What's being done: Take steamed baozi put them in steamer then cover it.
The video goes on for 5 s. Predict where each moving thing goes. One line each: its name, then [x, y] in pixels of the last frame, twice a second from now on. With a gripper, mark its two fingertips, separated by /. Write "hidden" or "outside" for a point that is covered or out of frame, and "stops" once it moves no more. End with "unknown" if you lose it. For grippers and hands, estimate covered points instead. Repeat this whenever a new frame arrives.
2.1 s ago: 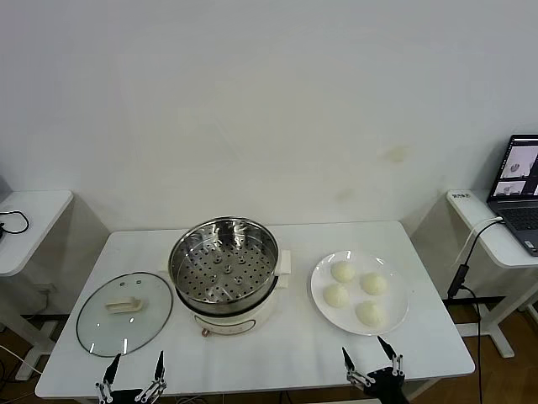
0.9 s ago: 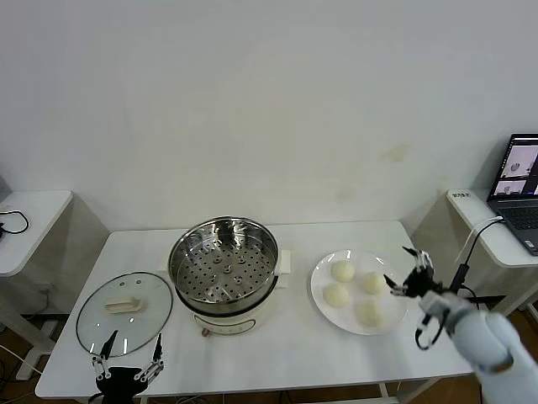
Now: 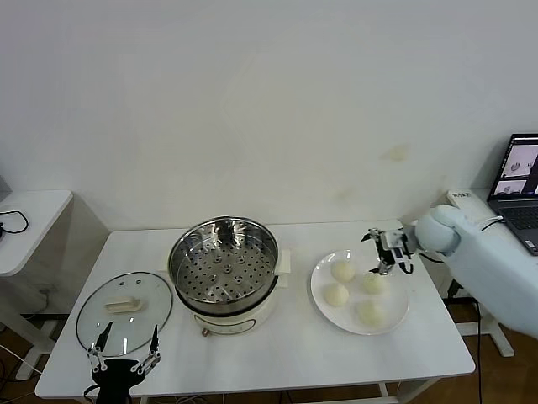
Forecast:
white baozi: [343, 271] [343, 271] [343, 271] [343, 271] [350, 264] [340, 230] [307, 226] [270, 231] [232, 237] [231, 238] [229, 240]
robot's left gripper: [110, 324]/[154, 327] [106, 322]/[150, 325] [103, 321]/[147, 324] [101, 321]/[146, 324] [104, 318]/[149, 321] [107, 313]/[150, 318] [102, 313]/[145, 318] [101, 309]/[144, 313] [102, 309]/[145, 312] stops
robot's right gripper: [361, 248]/[368, 276] [351, 256]/[358, 282] [342, 260]/[350, 285] [344, 264]/[350, 283] [351, 253]/[357, 272] [333, 210]/[339, 231] [268, 197]/[278, 218] [231, 220]/[248, 236] [224, 232]/[243, 243] [221, 232]/[240, 243] [213, 225]/[238, 242]

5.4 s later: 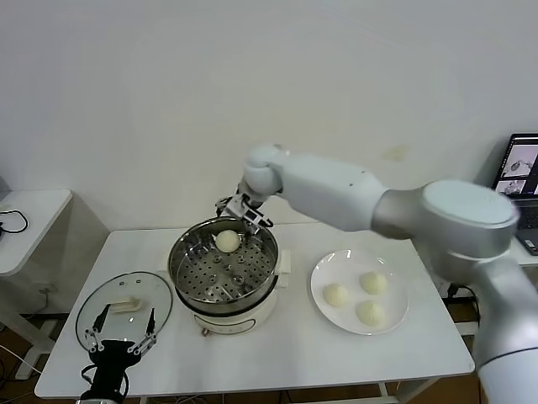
white baozi: [336, 295] [336, 295] [336, 295] [336, 295] [336, 295] [337, 290] [337, 278] [338, 266] [319, 251] [268, 230] [222, 233]
robot's left gripper: [108, 306]/[151, 310] [110, 303]/[154, 308] [111, 299]/[154, 305] [107, 302]/[150, 307] [105, 303]/[148, 308] [105, 303]/[148, 308] [105, 303]/[149, 308] [106, 299]/[149, 304] [107, 295]/[151, 301] [104, 296]/[148, 301] [100, 297]/[145, 301]
robot's right gripper: [231, 212]/[253, 234] [304, 211]/[318, 240] [348, 248]/[358, 278] [343, 274]/[352, 303] [337, 281]/[346, 308] [337, 285]/[344, 307] [337, 284]/[343, 304] [340, 268]/[347, 288] [328, 222]/[333, 244] [268, 206]/[272, 229] [217, 227]/[220, 250]

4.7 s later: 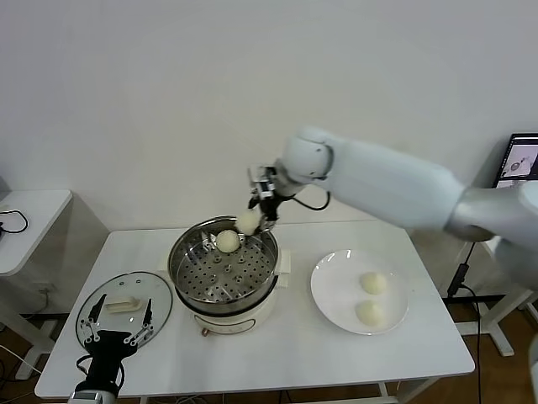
white baozi: [248, 221] [212, 240] [201, 252] [200, 259] stops
robot's right gripper: [244, 213]/[248, 236] [207, 233]/[210, 256] [204, 241]/[206, 264] [204, 246]/[206, 270] [207, 242]/[210, 272] [242, 226]/[249, 257] [313, 241]/[324, 273] [361, 269]/[373, 300] [372, 292]/[385, 322] [367, 297]/[378, 326] [367, 301]/[376, 324]

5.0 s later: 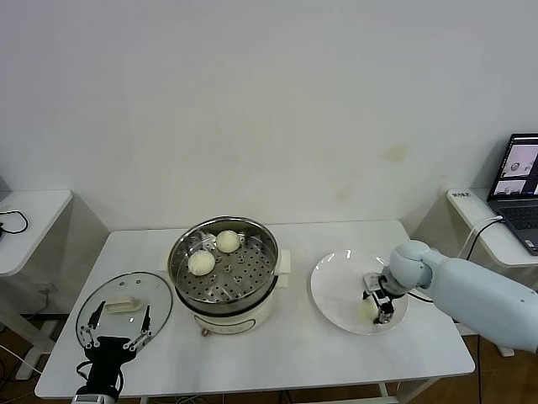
white baozi: [369, 311] [374, 300] [357, 253] [305, 211] [252, 238] [222, 270] [215, 284] stops
robot's left gripper: [103, 303]/[146, 308] [103, 302]/[146, 306] [103, 300]/[147, 305] [100, 300]/[144, 304] [91, 299]/[136, 302] [84, 297]/[130, 299] [84, 298]/[130, 300] [85, 298]/[130, 300] [86, 294]/[131, 297] [93, 289]/[138, 293] [96, 289]/[140, 294]
robot's right gripper: [367, 301]/[376, 324] [369, 289]/[377, 311] [353, 240]/[360, 262] [296, 201]/[304, 224] [235, 232]/[250, 253] [210, 268]/[231, 282] [204, 280]/[227, 291] [204, 270]/[235, 285] [231, 234]/[258, 255] [320, 226]/[338, 255] [378, 255]/[388, 285]

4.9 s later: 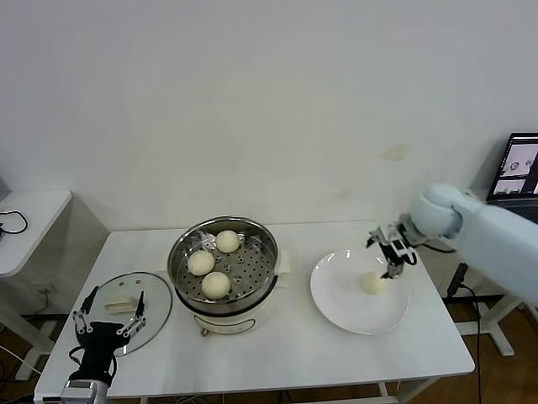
white baozi: [374, 283] [374, 283] [374, 283] [374, 282] [367, 273] [351, 251] [335, 228] [277, 217] [246, 238] [247, 251] [249, 258]
robot's right gripper: [372, 250]/[383, 279] [383, 265]/[391, 293] [376, 268]/[382, 295] [376, 272]/[381, 296] [376, 274]/[380, 291] [373, 252]/[376, 270] [336, 218]/[339, 238] [280, 208]/[282, 229] [252, 228]/[252, 248] [253, 241]/[253, 262] [253, 248]/[254, 268]

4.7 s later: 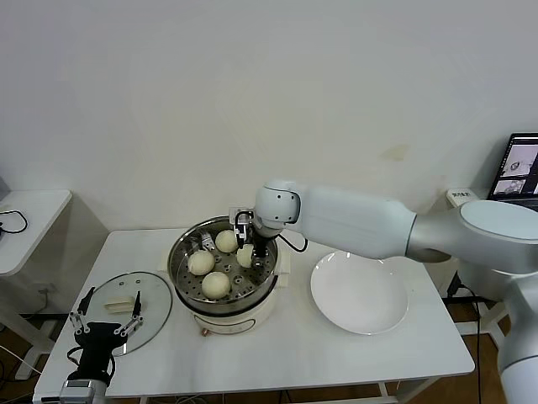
robot's left gripper: [92, 289]/[137, 293] [92, 290]/[137, 293] [91, 288]/[136, 292] [92, 289]/[136, 292] [93, 291]/[137, 295] [91, 281]/[132, 292] [96, 279]/[117, 299] [101, 289]/[108, 310] [110, 288]/[114, 309] [115, 279]/[119, 300] [113, 276]/[118, 297]
robot's right gripper: [254, 245]/[254, 265] [254, 244]/[254, 270] [255, 229]/[255, 260] [263, 211]/[253, 243] [310, 188]/[284, 214] [393, 209]/[358, 221] [446, 259]/[408, 262] [457, 280]/[418, 280] [457, 289]/[418, 289] [456, 295]/[416, 295] [452, 297]/[413, 298]

